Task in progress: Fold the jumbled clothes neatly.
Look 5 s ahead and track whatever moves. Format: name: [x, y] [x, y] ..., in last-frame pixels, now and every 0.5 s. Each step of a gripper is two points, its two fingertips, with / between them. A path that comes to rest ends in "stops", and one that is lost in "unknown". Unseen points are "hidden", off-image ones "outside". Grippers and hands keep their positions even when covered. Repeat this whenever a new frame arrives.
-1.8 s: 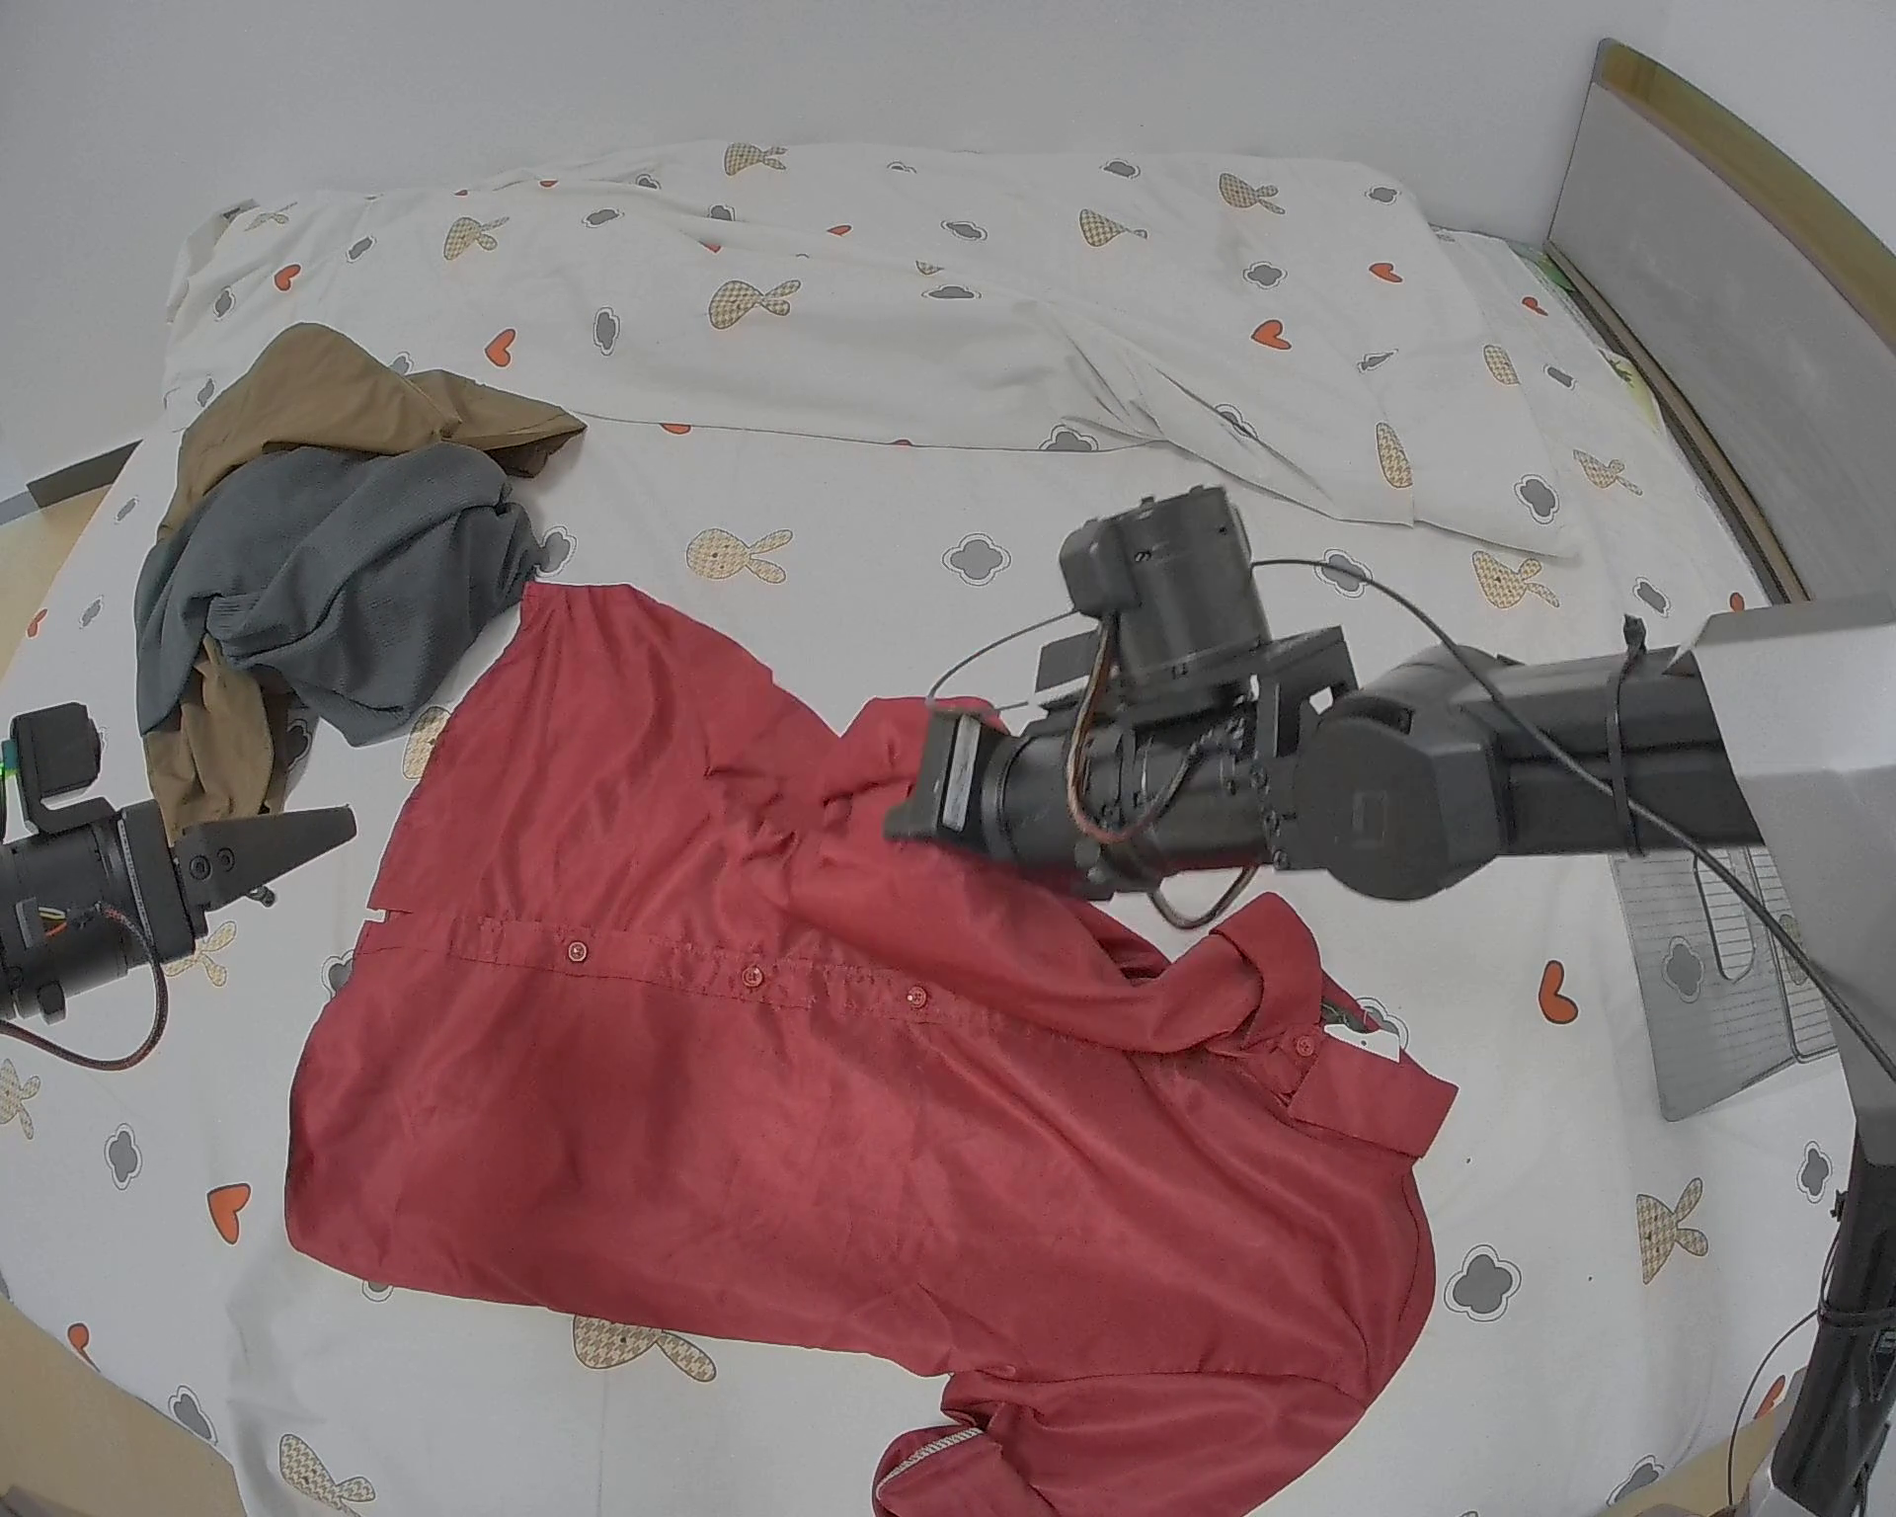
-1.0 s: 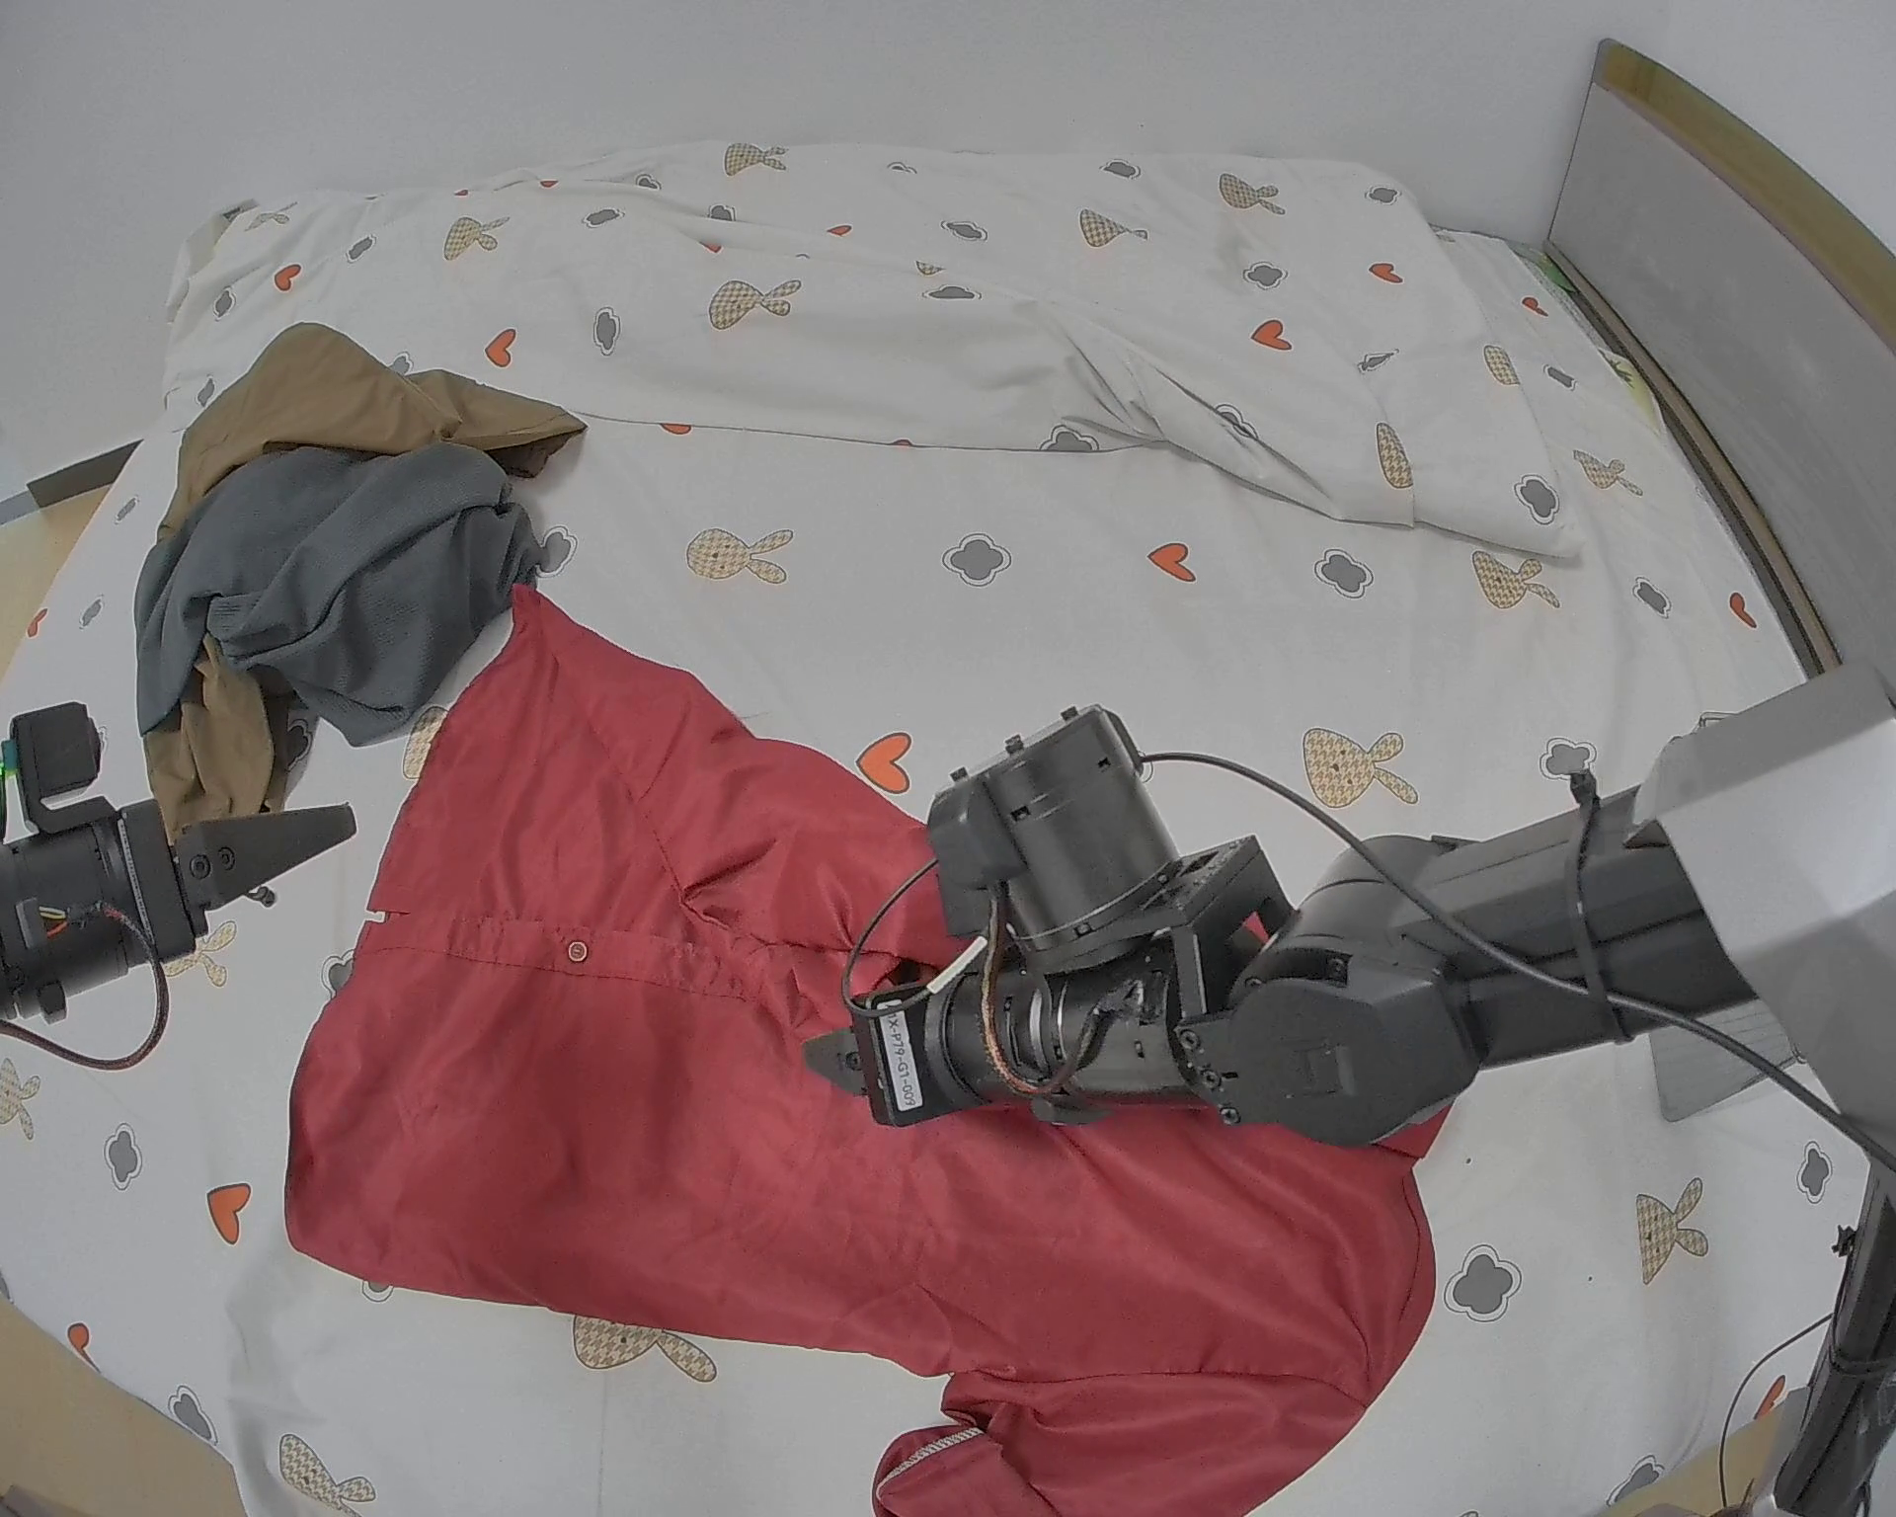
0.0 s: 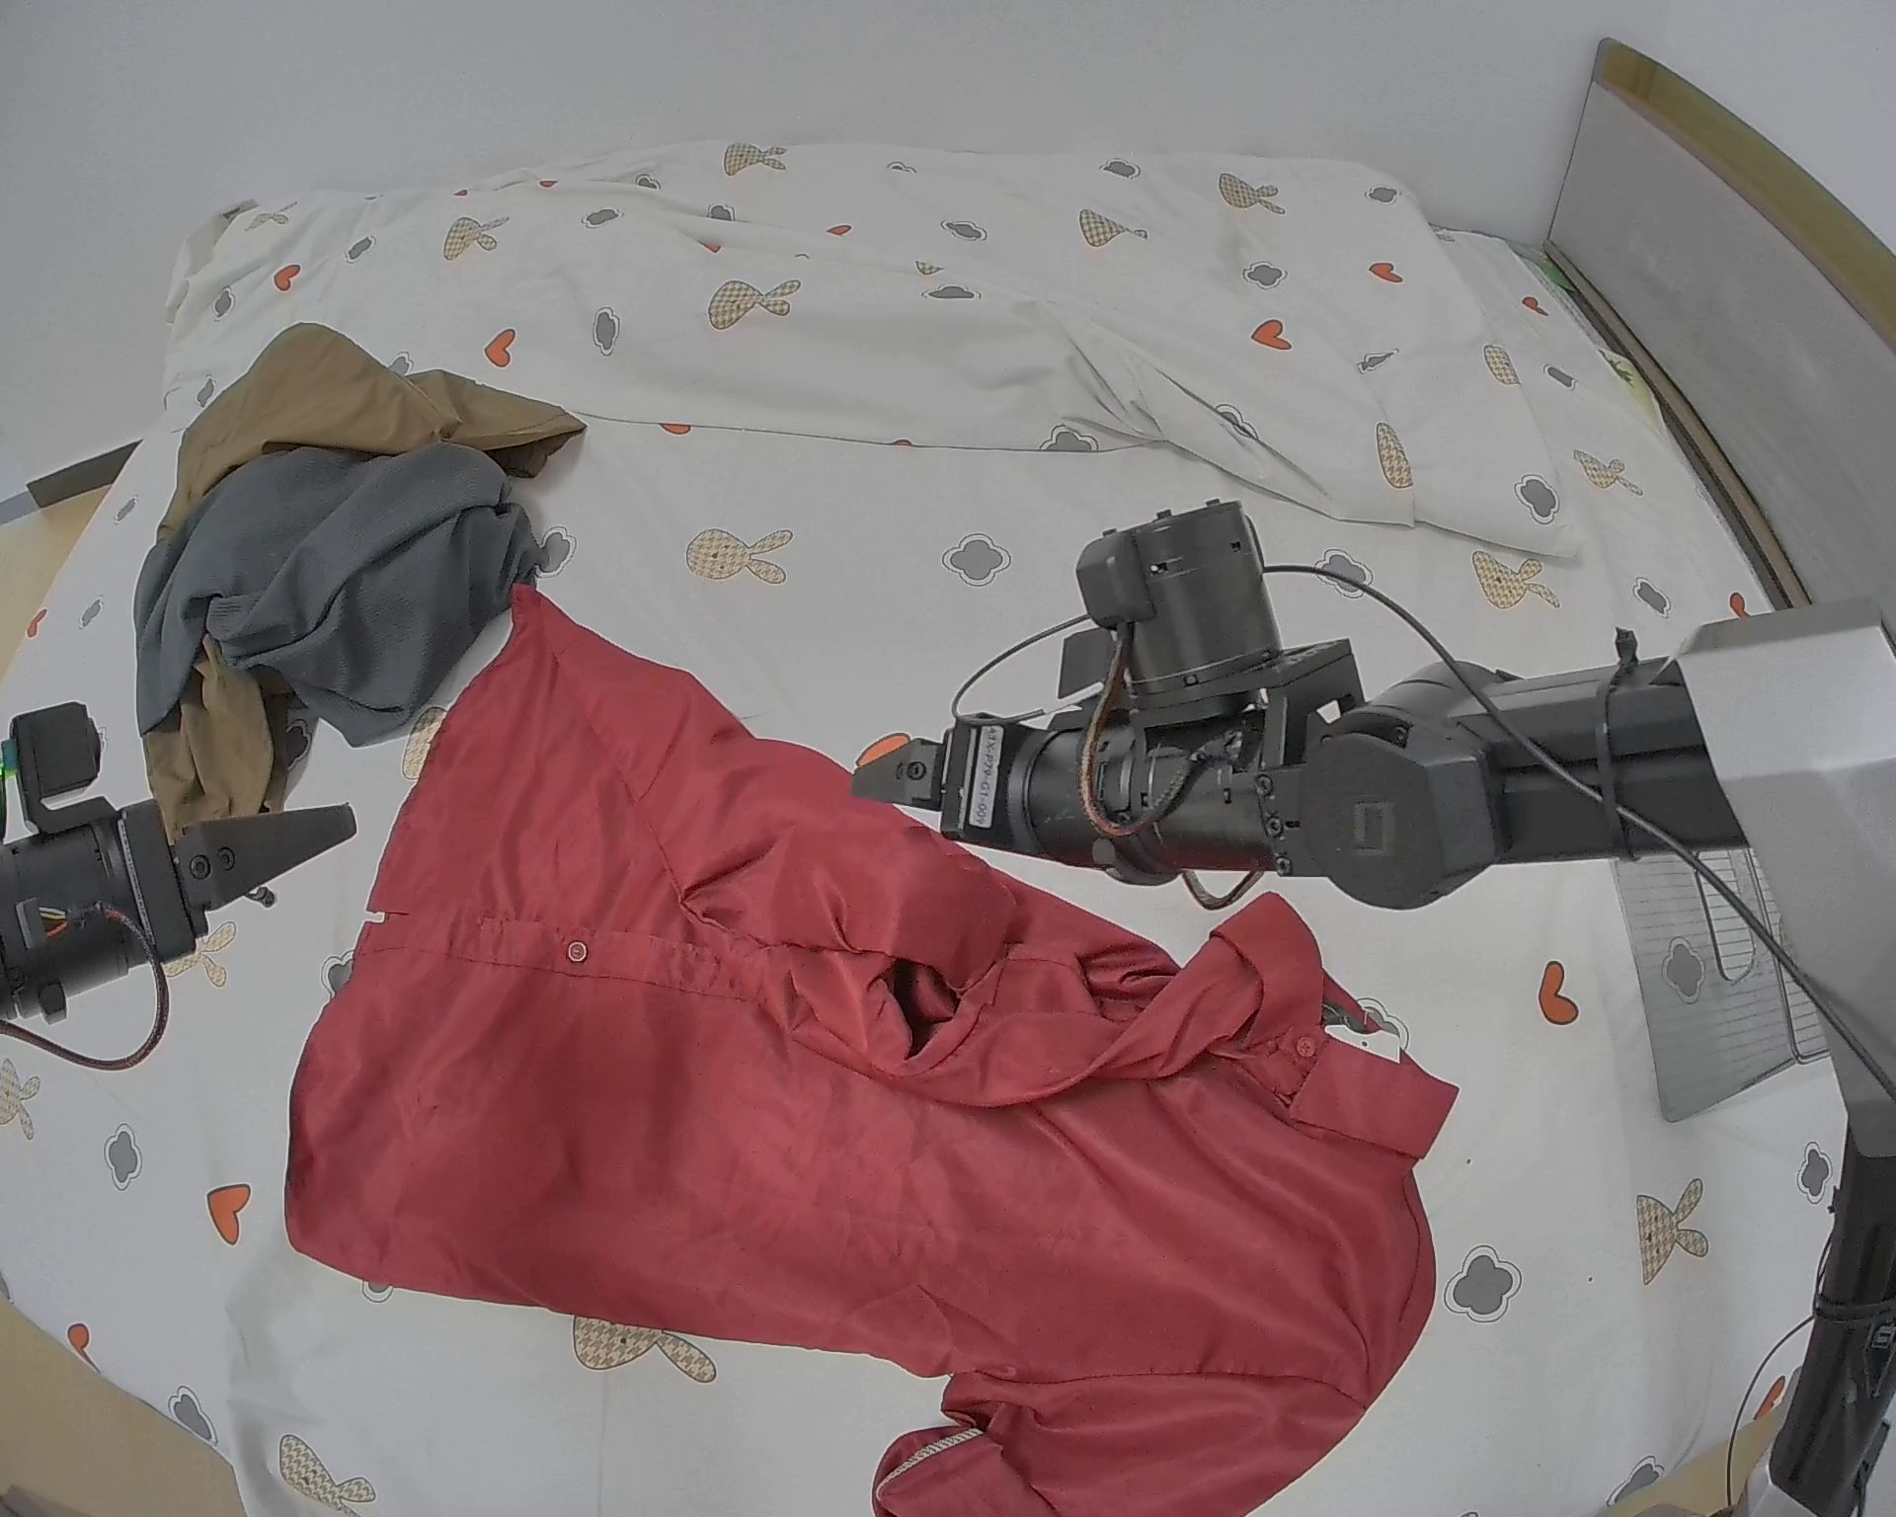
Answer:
red button-up shirt: [865, 1102] [865, 1102] [865, 1102] [863, 1102] [862, 1102] [862, 1102] [862, 1102] [862, 1102] [862, 1102] [866, 1084] [873, 1050]
robot's right gripper: [858, 778]/[1013, 816] [644, 949]/[824, 972] [518, 1130]/[732, 1131] [704, 915]/[881, 948] [648, 1018]/[824, 1036] [674, 1069]/[854, 1052] [730, 1011]/[924, 962] [682, 1121]/[865, 1051] [776, 1094]/[790, 1089] [915, 885]/[929, 883] [1098, 640]/[1111, 640]

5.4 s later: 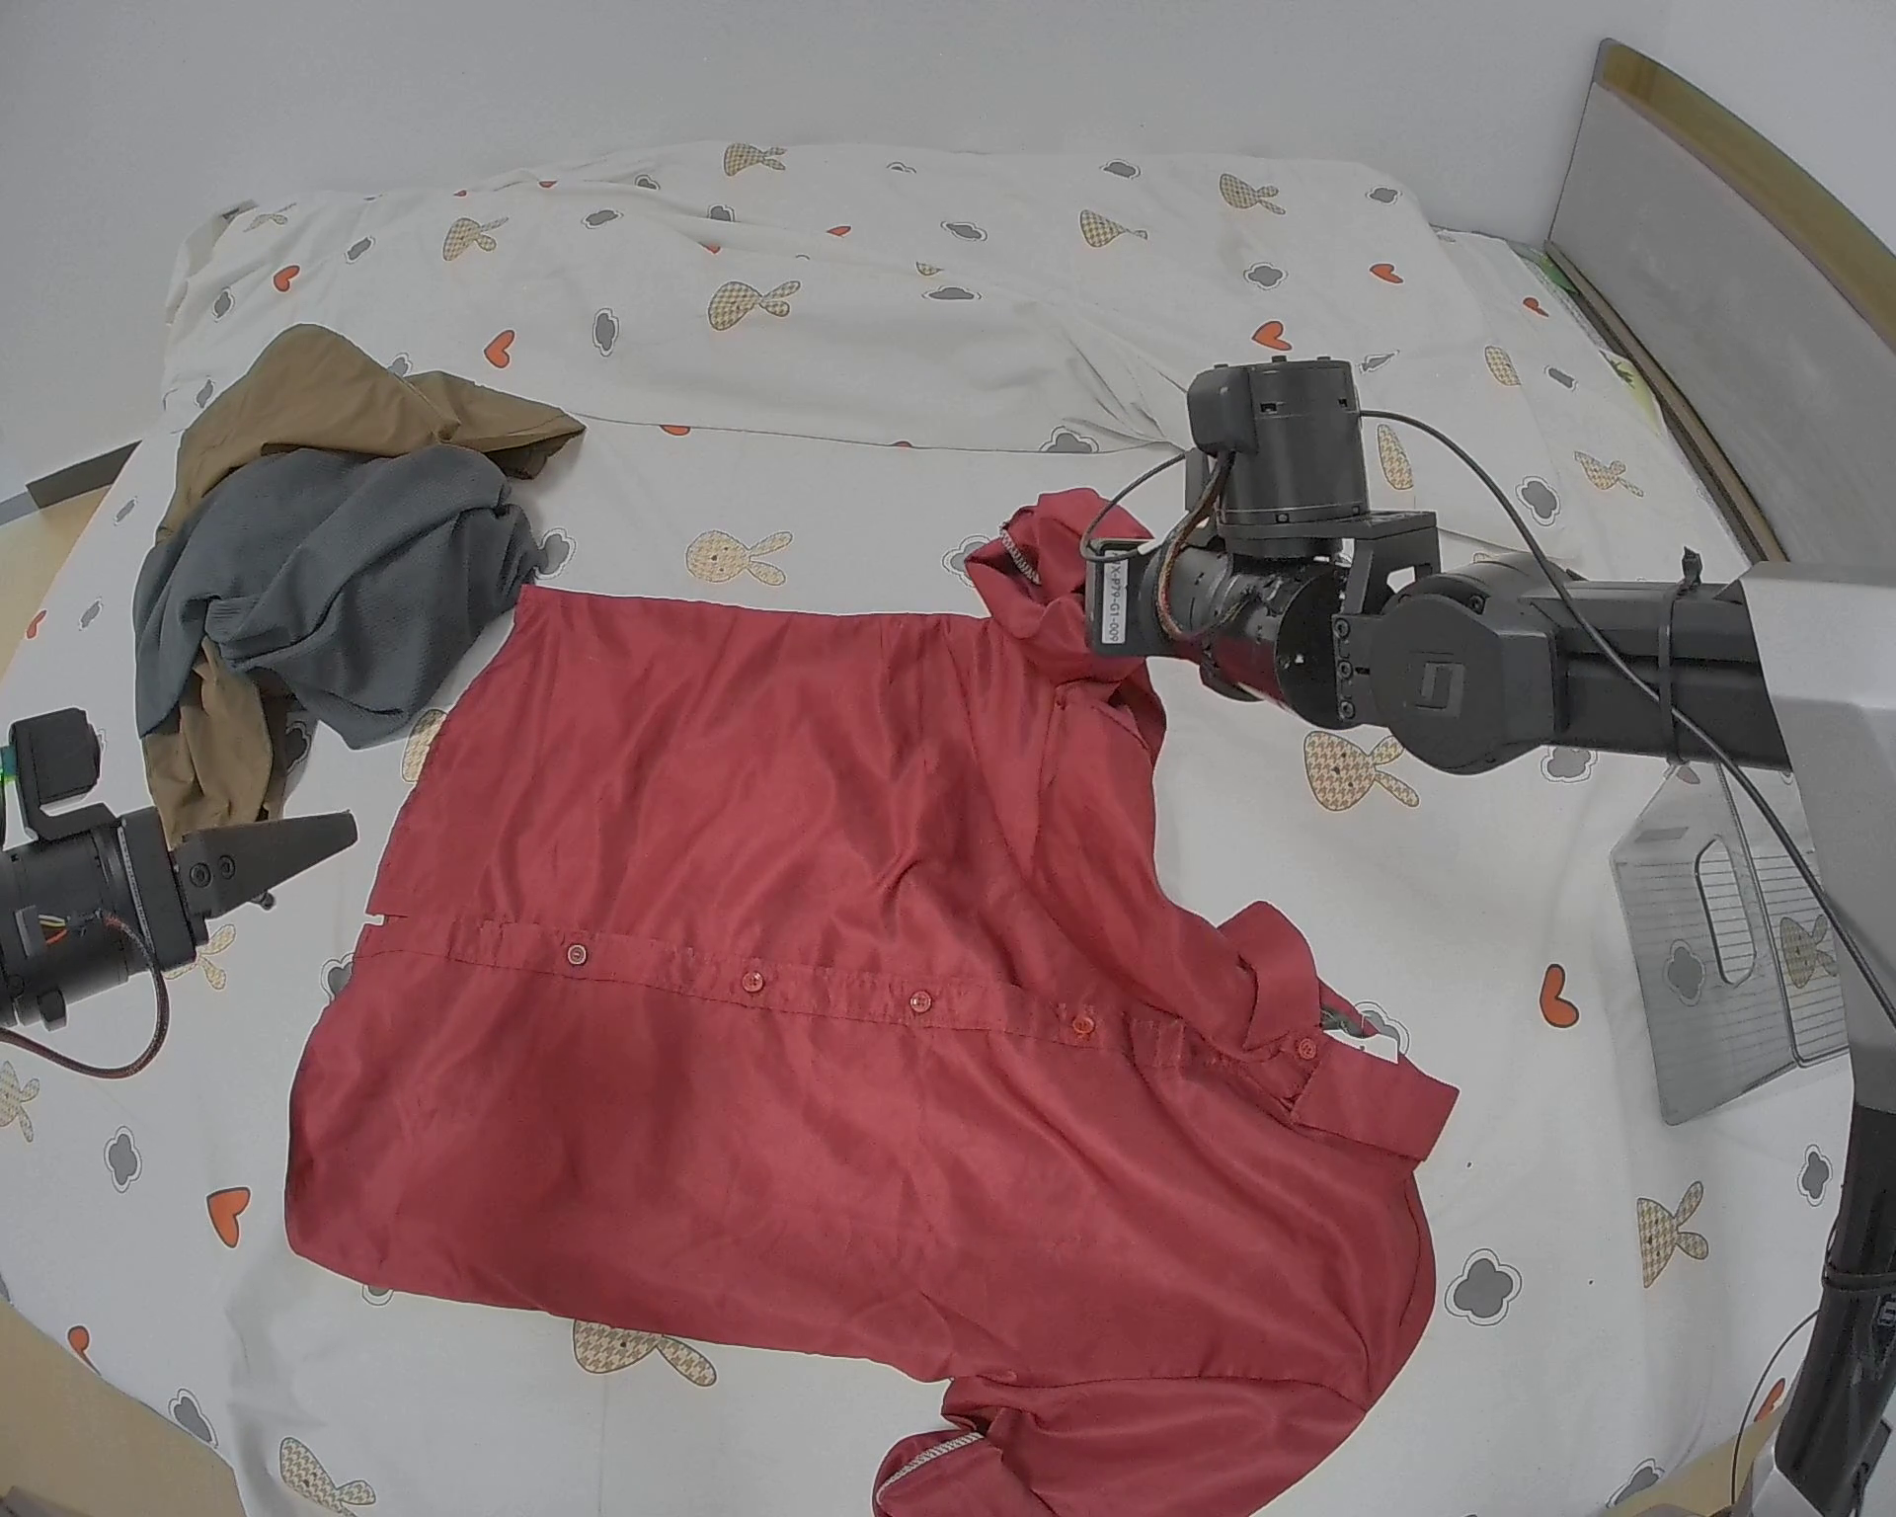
robot's right gripper: [1137, 569]/[1150, 570] [1086, 518]/[1240, 543] [1112, 601]/[1229, 666] [1199, 802]/[1291, 876] [1148, 854]/[1236, 930] [1184, 896]/[1205, 915] [1283, 837]/[1288, 842] [1254, 897]/[1284, 924] [1172, 941]/[1261, 1003] [1253, 954]/[1262, 961] [1361, 913]/[1370, 921]

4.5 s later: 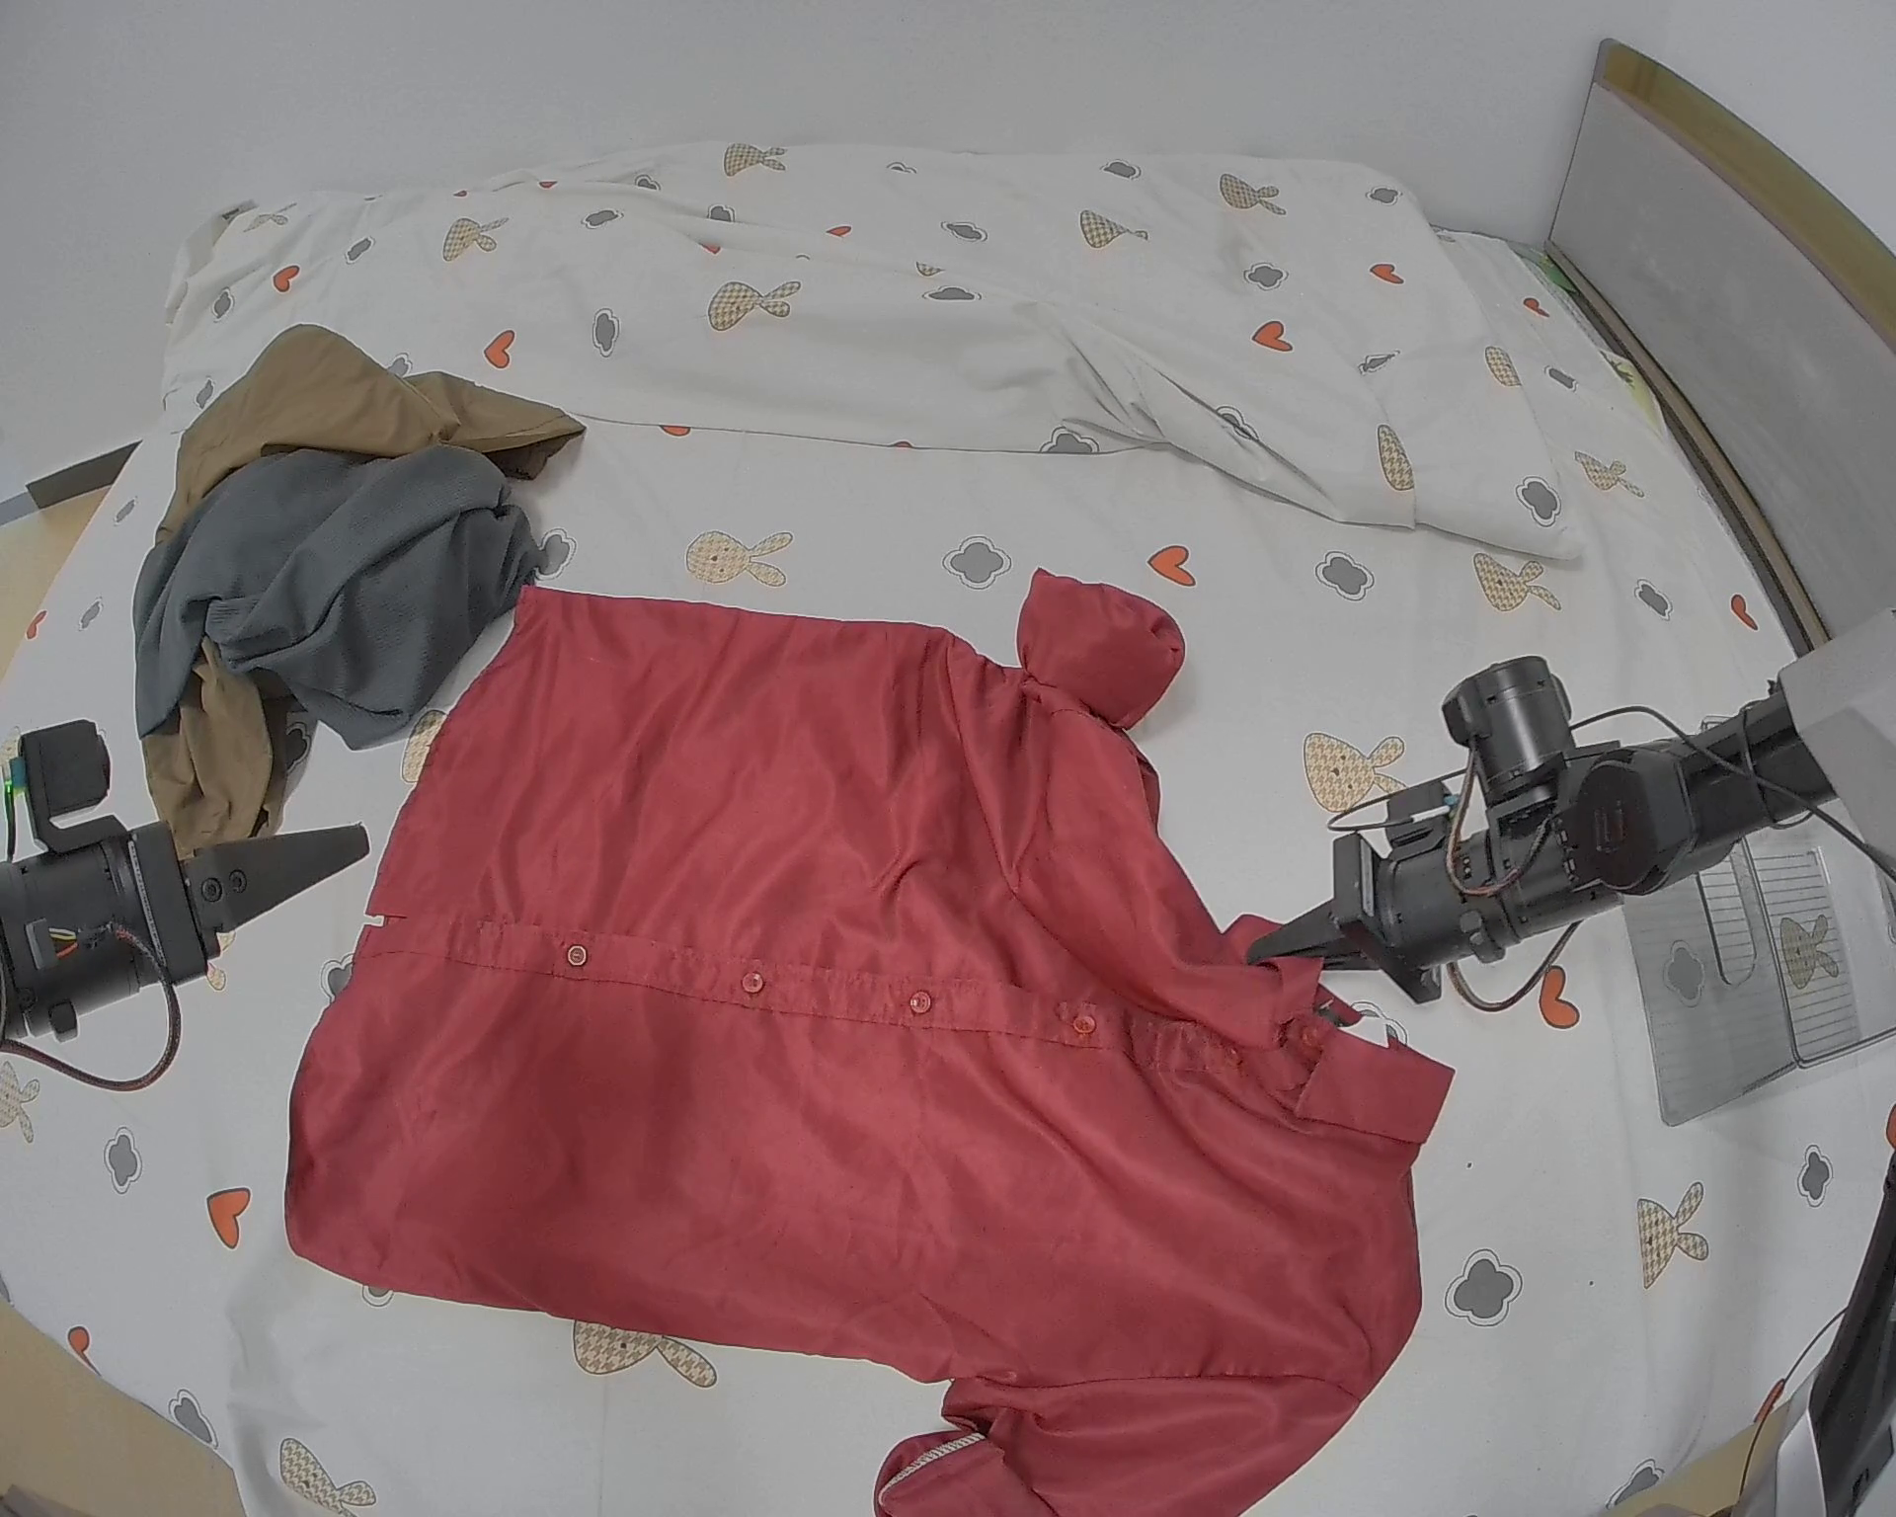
robot's right gripper: [1253, 954]/[1262, 961] [1361, 913]/[1370, 921] [1393, 873]/[1410, 884] [1342, 791]/[1449, 853] [1270, 764]/[1349, 807] [1232, 806]/[1283, 860] [1262, 817]/[1266, 822] [1257, 820]/[1261, 826] [1205, 817]/[1254, 875] [1172, 843]/[1221, 896] [1228, 858]/[1231, 861]

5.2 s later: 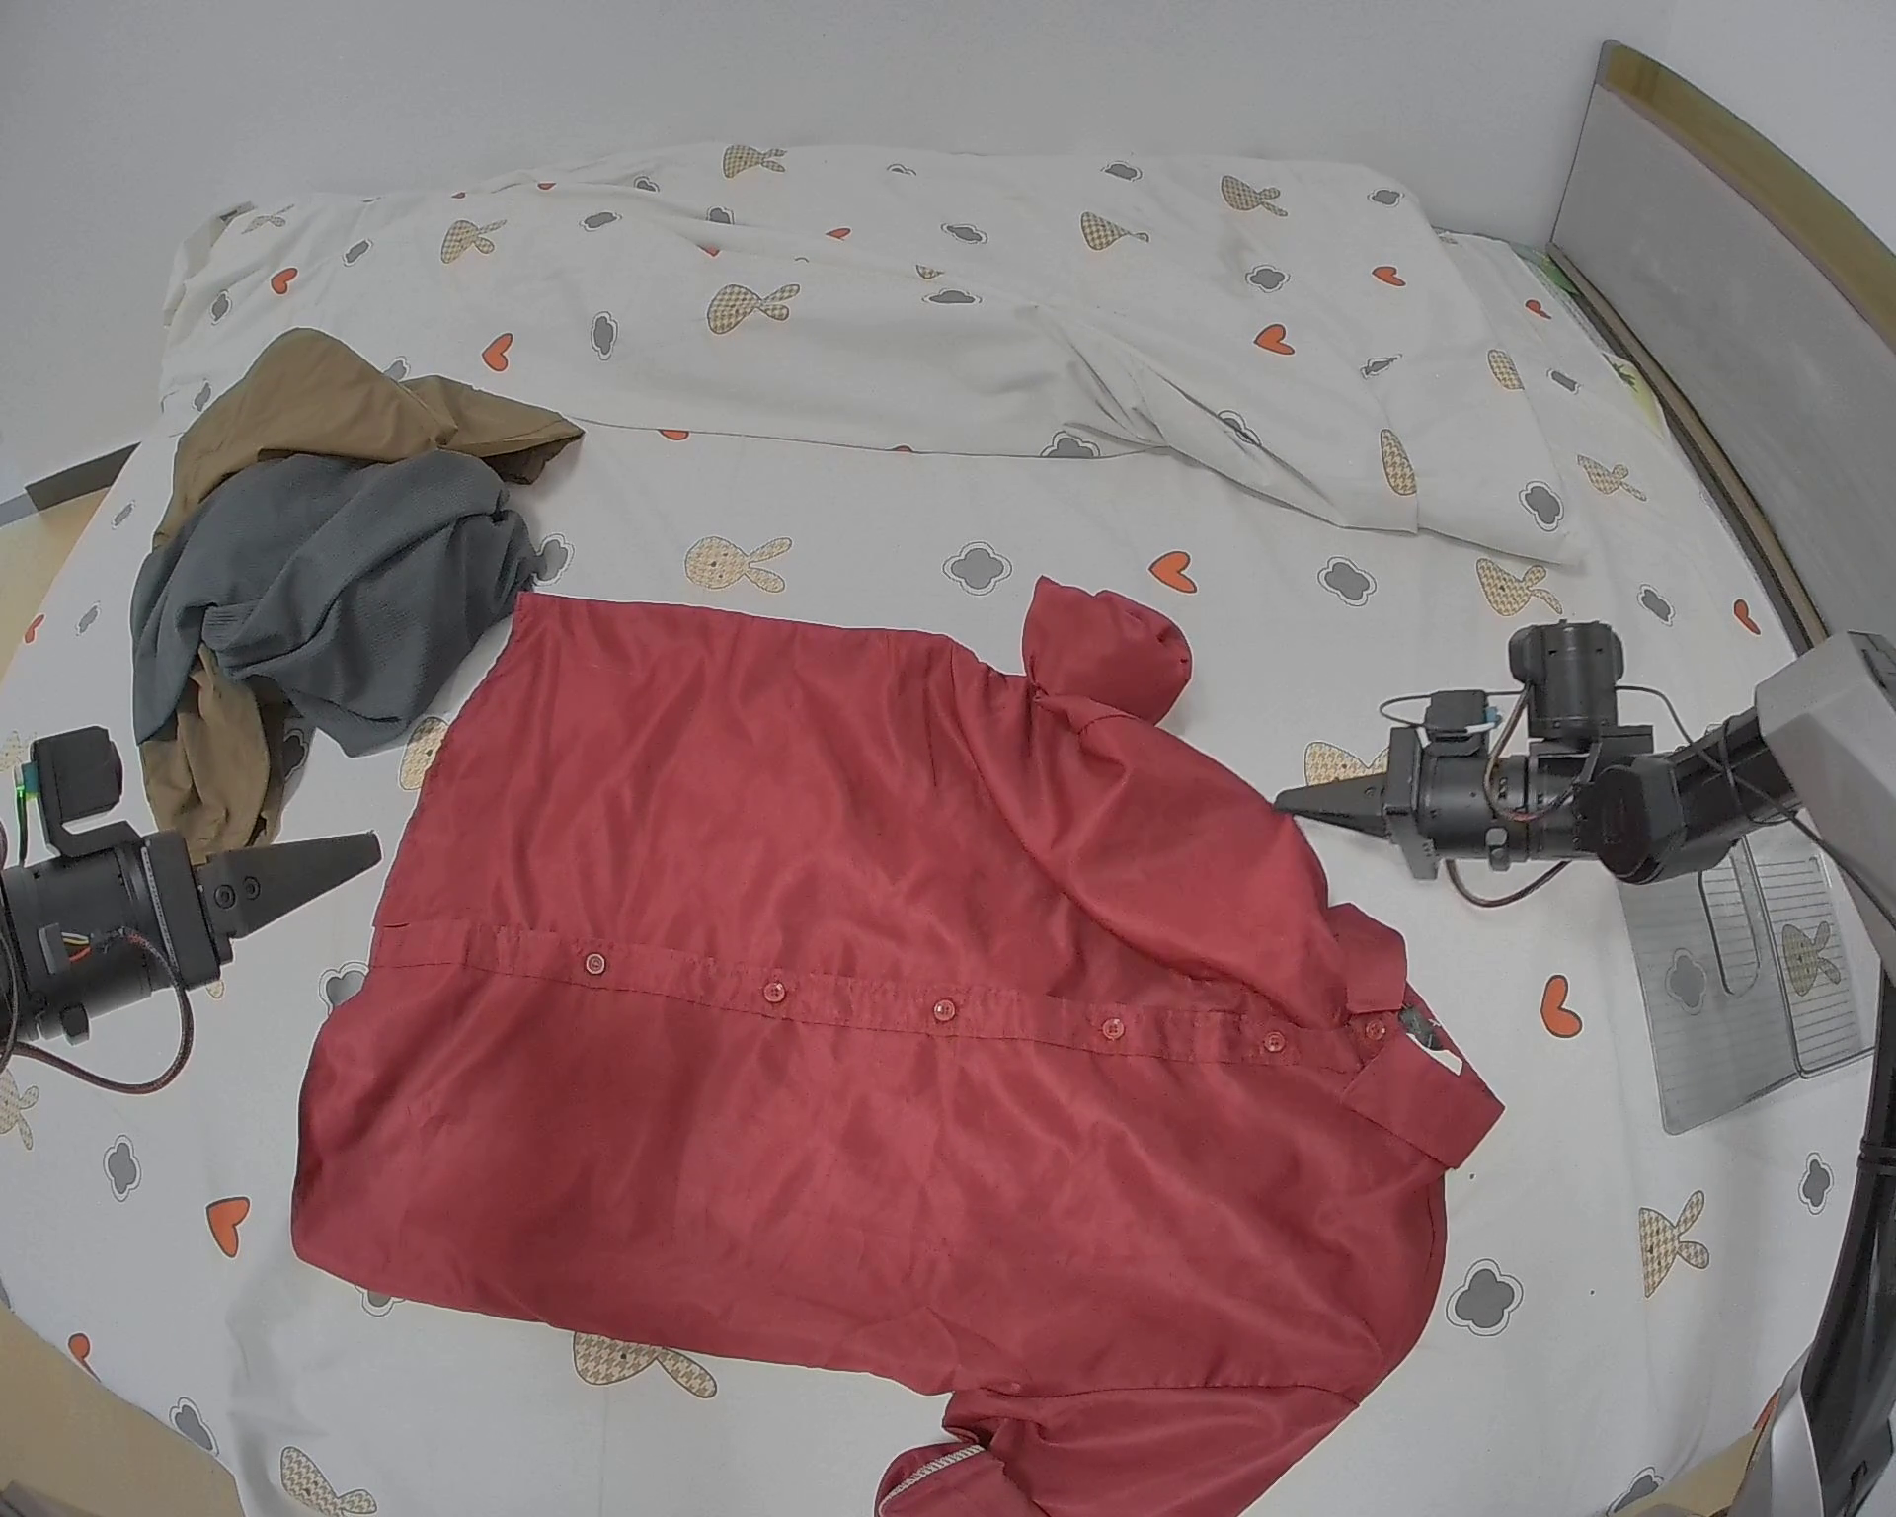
red button-up shirt: [895, 1034] [900, 1022] [901, 1020] [901, 1022] [901, 1022] [901, 1022] [905, 1021] [916, 1018] stops
robot's right gripper: [1284, 799]/[1287, 803] [1334, 692]/[1336, 696] [1359, 703]/[1363, 710] [1389, 752]/[1427, 822] [1433, 889]/[1463, 932] [1368, 960]/[1398, 1001] [1440, 972]/[1442, 976] [1511, 964]/[1513, 967] [1553, 954]/[1554, 958] [1548, 907]/[1570, 950] [1652, 864]/[1670, 885]

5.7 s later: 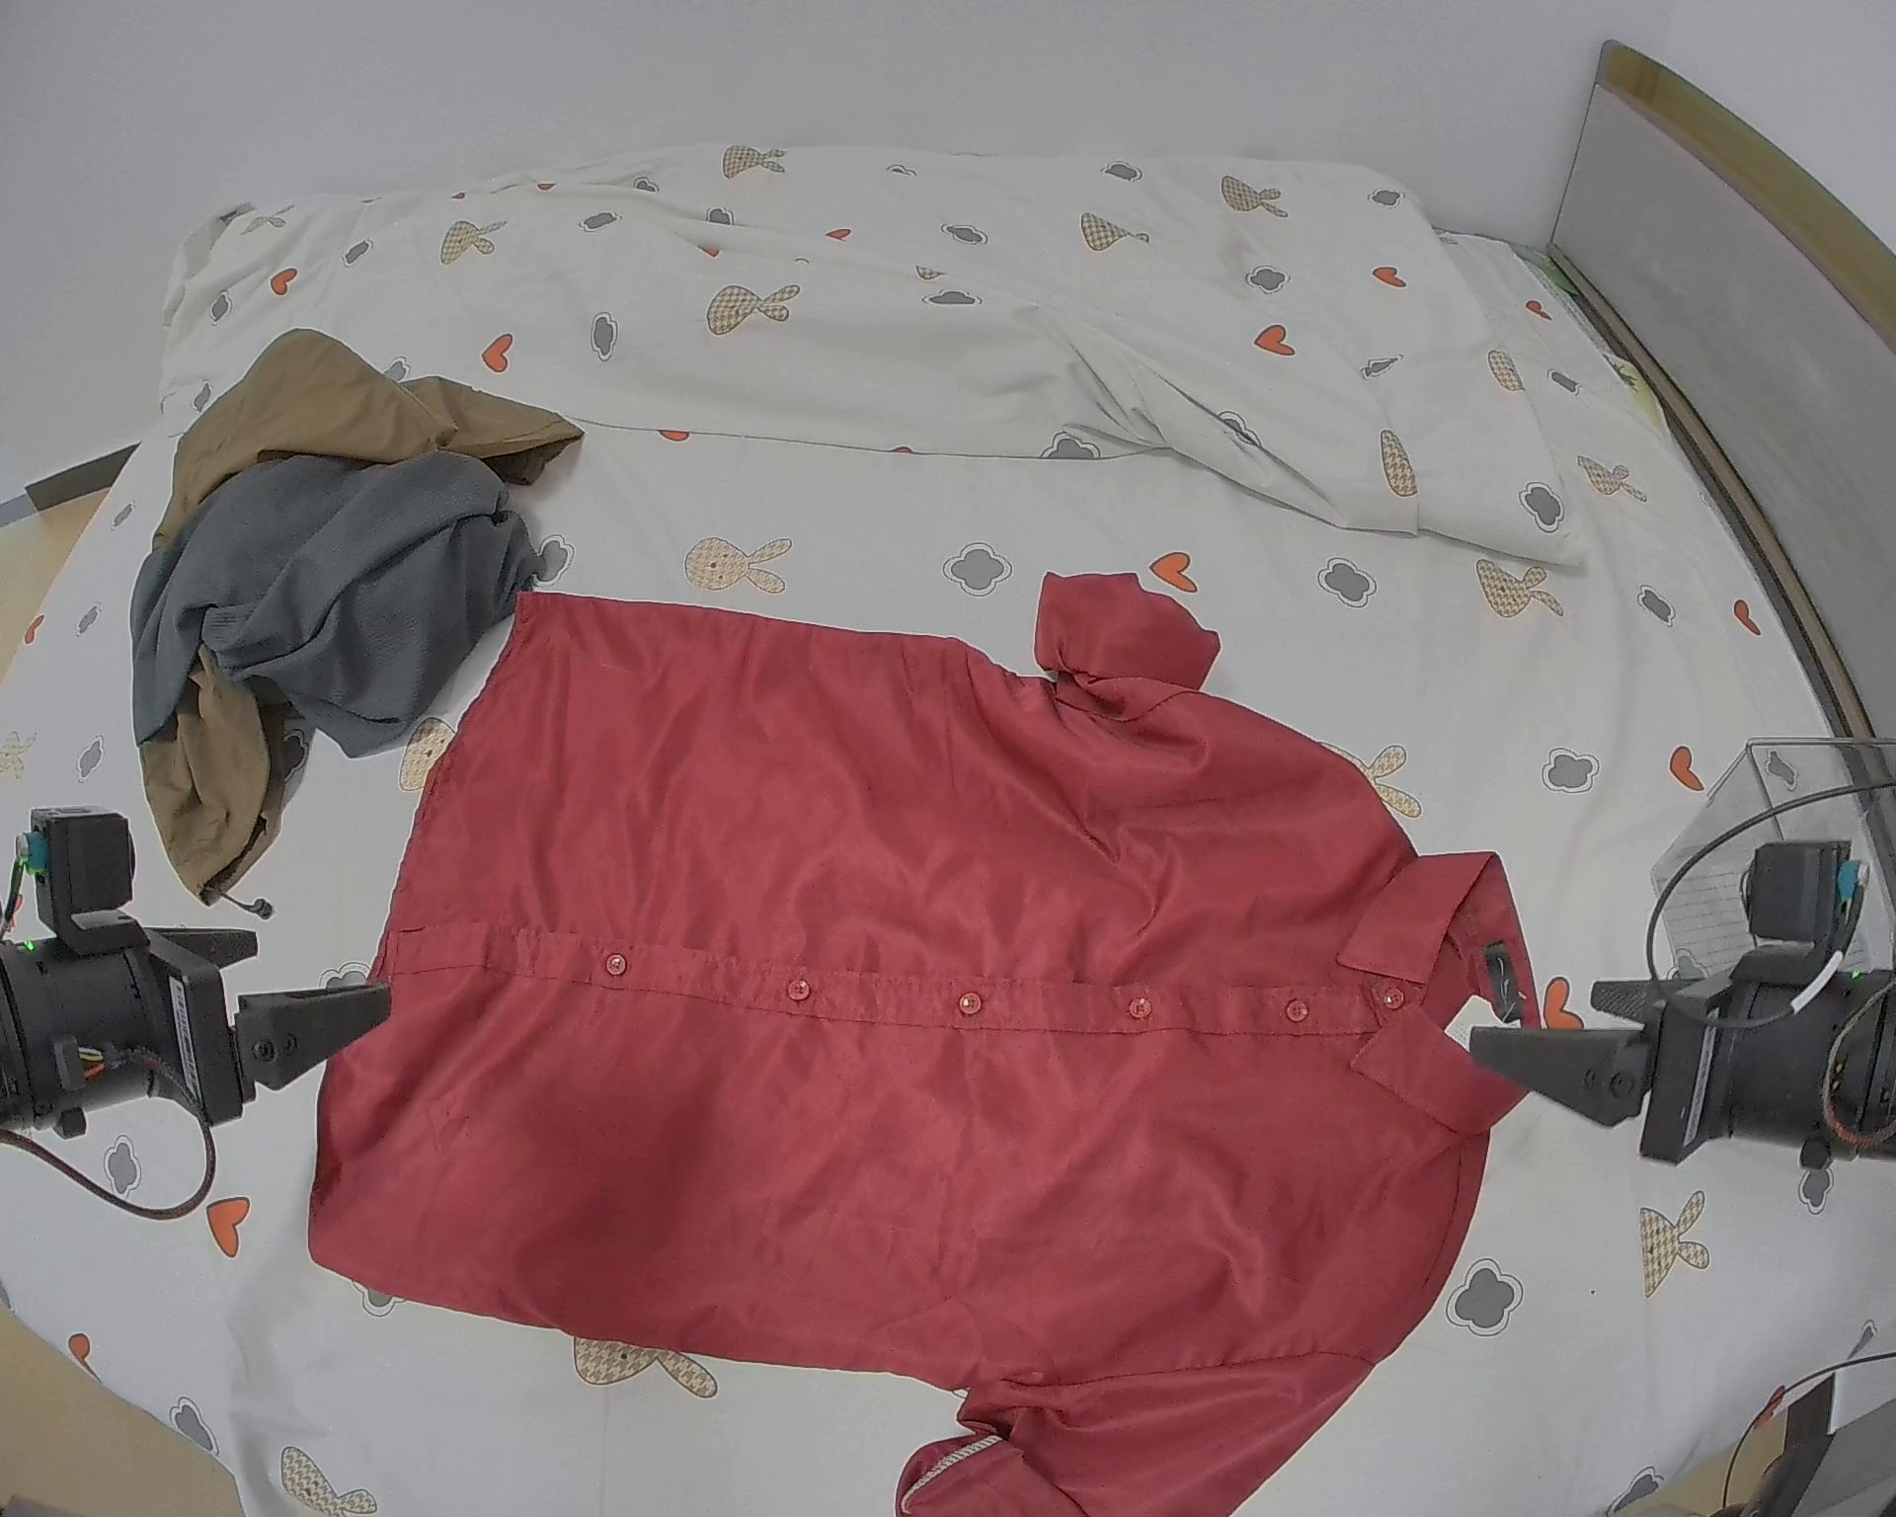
red button-up shirt: [921, 1019] [919, 980] [916, 941] [915, 937] [915, 941] [915, 942] [917, 942] [918, 942] [920, 948] stops
robot's left gripper: [262, 933]/[387, 982] [292, 959]/[420, 1016] [322, 991]/[453, 1043] [325, 1009]/[462, 1061] [329, 1011]/[468, 1066] [330, 1014]/[469, 1069] [333, 1018]/[472, 1073] [334, 1020]/[473, 1075] [335, 1022]/[474, 1078] [364, 1065]/[500, 1158] [411, 1158]/[537, 1280]
robot's right gripper: [1482, 1036]/[1601, 999] [1236, 1321]/[1395, 1195] [1027, 1492]/[1198, 1335] outside/[1123, 1383] [950, 1439]/[1105, 1313] [949, 1427]/[1098, 1309] [1055, 1370]/[1216, 1248] [1101, 1359]/[1248, 1251] [1112, 1382]/[1124, 1374] [1177, 1400]/[1190, 1391] [1247, 1297]/[1260, 1289]

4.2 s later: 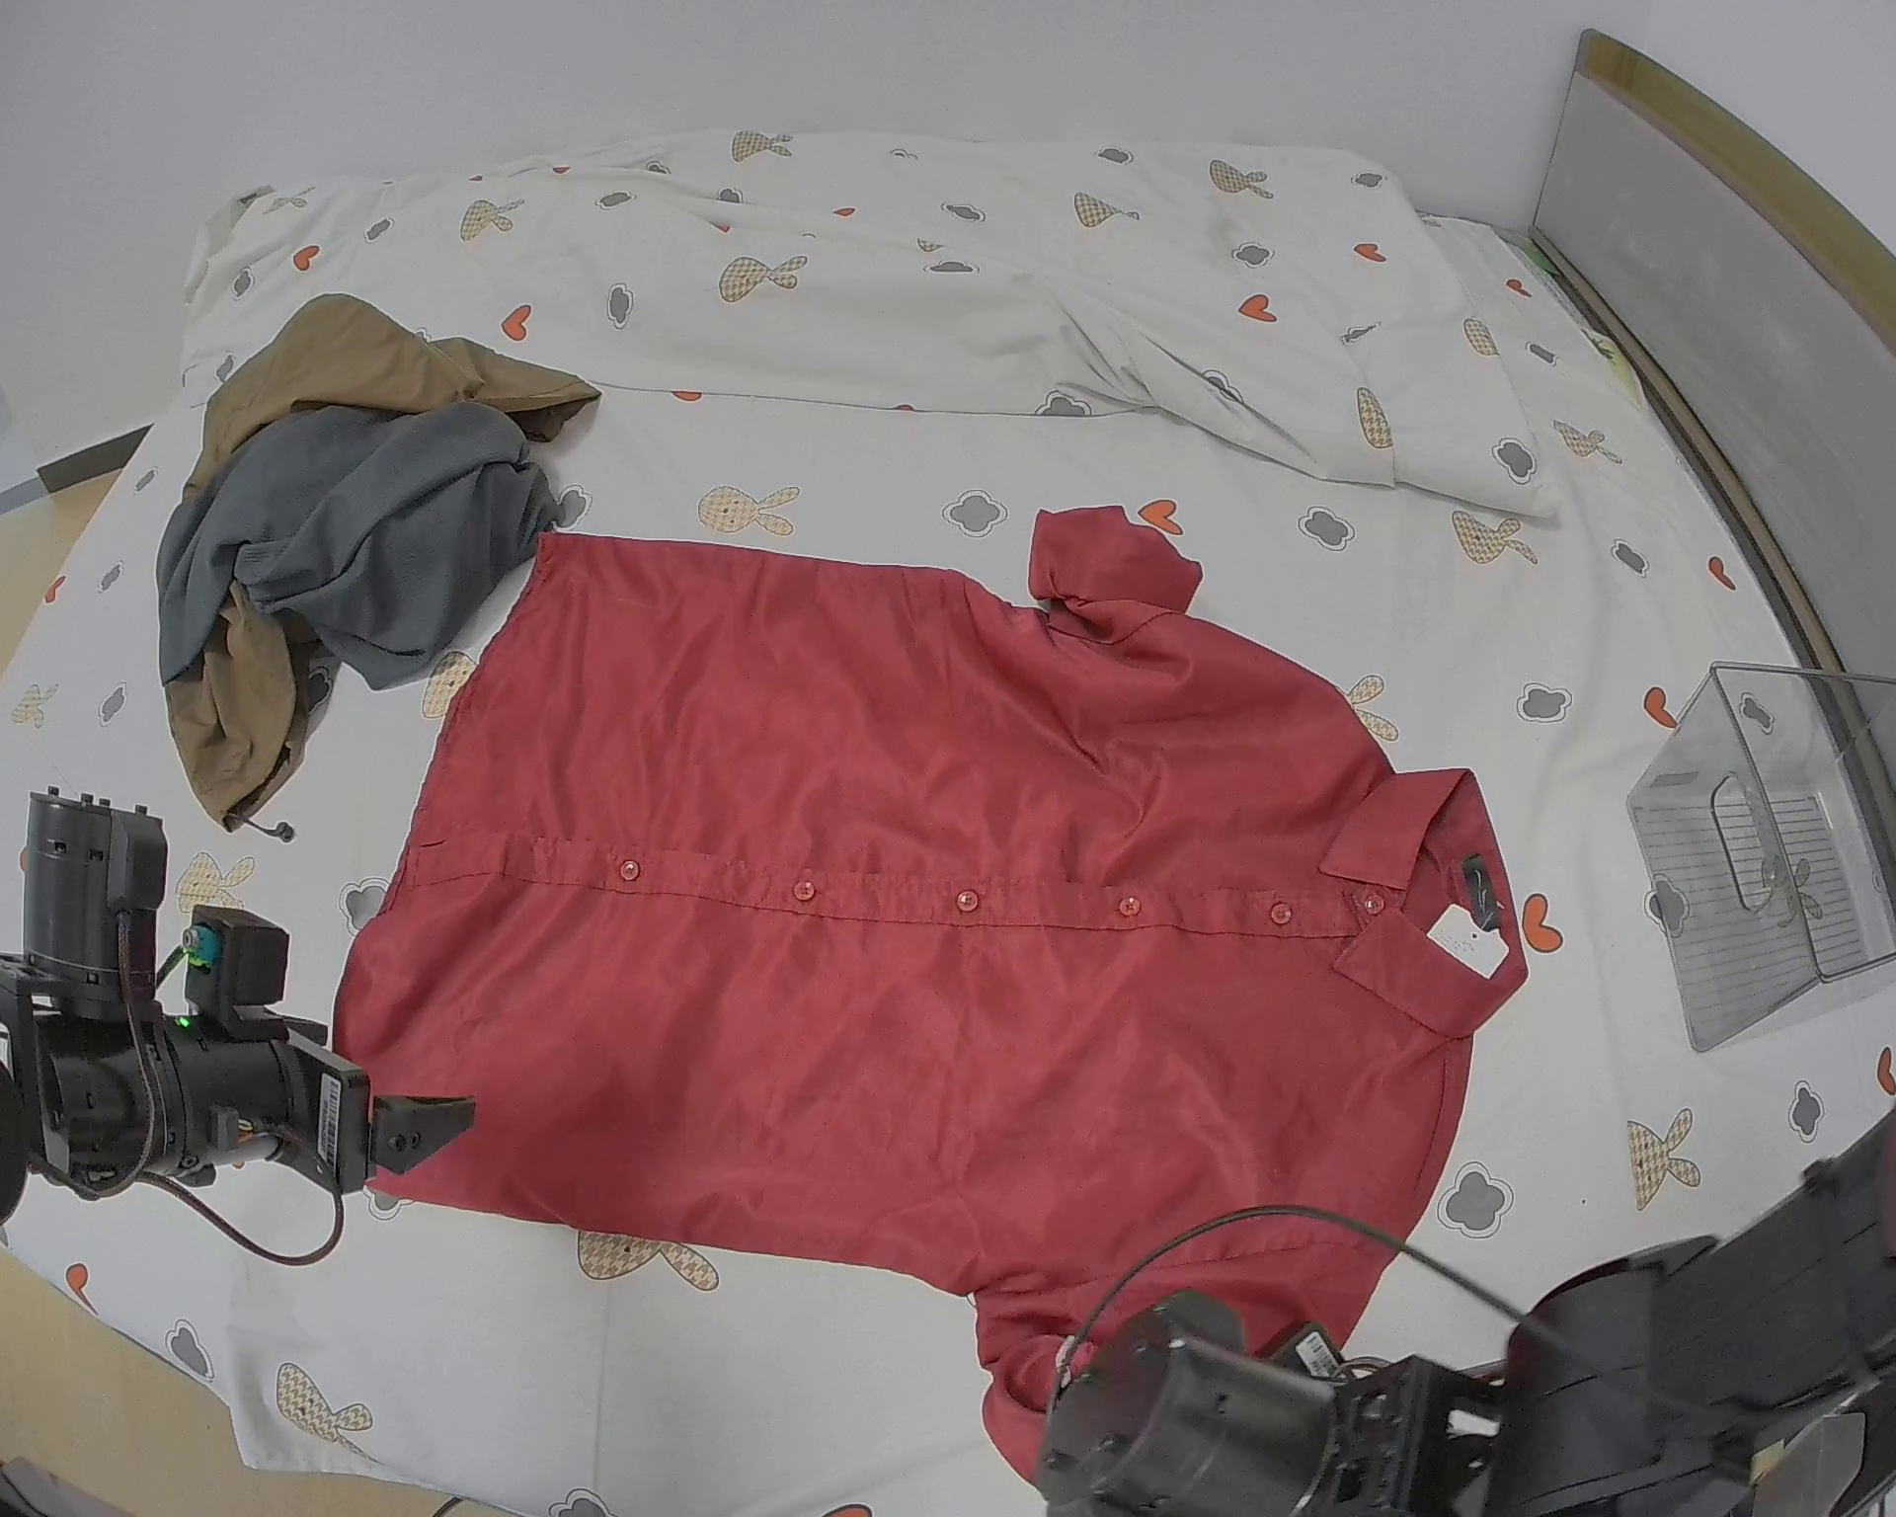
red button-up shirt: [921, 951] [927, 954] [934, 941] [937, 929] [938, 927] [939, 925] [939, 929] [939, 933] [941, 924] [943, 909] [947, 884]
robot's left gripper: [337, 1025]/[475, 1093] [395, 1121]/[526, 1231] [422, 1145]/[548, 1267] [431, 1134]/[555, 1263] [419, 1125]/[541, 1245] [422, 1111]/[545, 1223] [395, 1113]/[522, 1230] [408, 1096]/[526, 1201] [452, 1163]/[458, 1168] [459, 1045]/[465, 1050] [442, 943]/[448, 947]
robot's right gripper: [1129, 1409]/[1141, 1401] [1193, 1371]/[1205, 1363] [1282, 1239]/[1295, 1232] [1320, 1185]/[1332, 1179] [1343, 1169]/[1355, 1163] [1356, 1192]/[1367, 1186] [1360, 1210]/[1371, 1204] [1360, 1224]/[1371, 1217] [1372, 1219]/[1383, 1213] [1388, 1115]/[1399, 1111] [1348, 1020]/[1360, 1017]

